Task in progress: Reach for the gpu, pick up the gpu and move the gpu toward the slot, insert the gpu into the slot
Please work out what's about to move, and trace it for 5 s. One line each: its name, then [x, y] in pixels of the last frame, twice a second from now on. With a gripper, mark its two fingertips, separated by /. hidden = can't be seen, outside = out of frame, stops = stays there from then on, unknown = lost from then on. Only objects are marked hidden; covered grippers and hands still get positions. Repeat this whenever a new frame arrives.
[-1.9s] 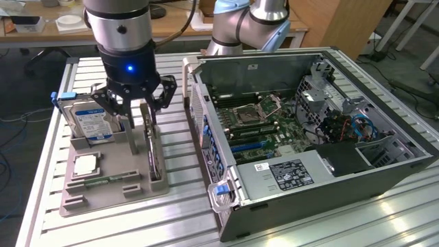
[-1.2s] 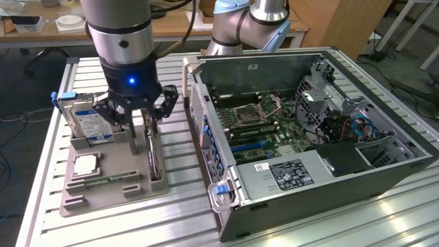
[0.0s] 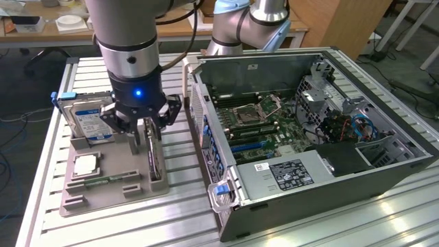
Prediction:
gripper: [158, 139]/[140, 143] [159, 142]/[140, 146] [159, 145]/[141, 148] [159, 142]/[141, 146] [159, 145]/[141, 148] [159, 148]/[142, 151] [160, 150]/[142, 154] stops

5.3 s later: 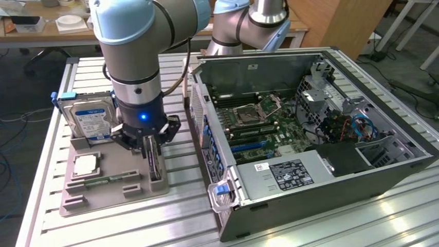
graphics card: [152, 150] [152, 150] [153, 150] [153, 150] [153, 150] [153, 150] [153, 150] [152, 144] [150, 138] [149, 132] [148, 126]
gripper: [158, 154]/[145, 157] [158, 154]/[146, 157] [157, 155]/[148, 157] [157, 155]/[148, 157] [157, 155]/[149, 157] [157, 155]/[149, 157] [157, 155]/[149, 156] [155, 149]/[148, 150] [154, 143]/[146, 144] [153, 136]/[145, 138] [152, 129]/[143, 130]

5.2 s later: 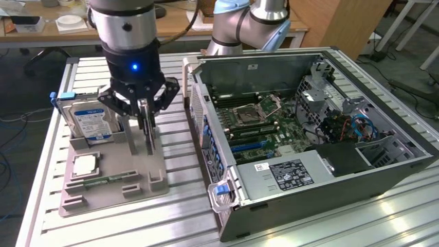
graphics card: [147, 123] [146, 115] [144, 106] [142, 97] [141, 88] [140, 84] [142, 83] [149, 82] [164, 81] [178, 80] [191, 79]
gripper: [152, 126]/[143, 127] [150, 118]/[141, 119] [149, 109]/[139, 111] [148, 100]/[137, 102] [146, 90]/[135, 92] [145, 86]/[135, 87] [145, 86]/[135, 87] [156, 85]/[145, 86] [169, 84]/[159, 85] [182, 82]/[172, 83] [195, 81]/[185, 82]

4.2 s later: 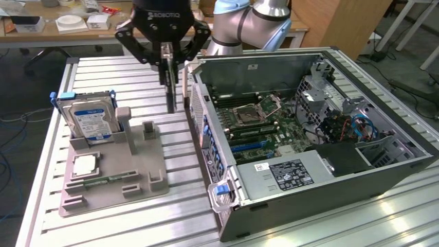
graphics card: [169, 80] [183, 80] [196, 79] [210, 78] [223, 77] [236, 76] [248, 75] [259, 74] [271, 74] [280, 73] [287, 73]
gripper: [174, 83]/[164, 84] [187, 82]/[178, 83] [200, 81]/[191, 81] [212, 79]/[203, 80] [224, 78]/[215, 79] [236, 77]/[227, 78] [247, 76]/[239, 77] [258, 75]/[250, 76] [269, 74]/[260, 75] [278, 73]/[270, 74] [285, 72]/[277, 73]

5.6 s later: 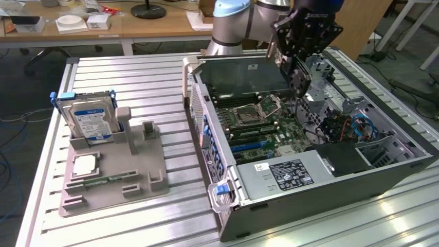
graphics card: [295, 72] [301, 72] [304, 71] [304, 71] [304, 71] [303, 71] [303, 71] [302, 70] [300, 70] stops
gripper: [293, 72]/[286, 72] [301, 71]/[294, 72] stops

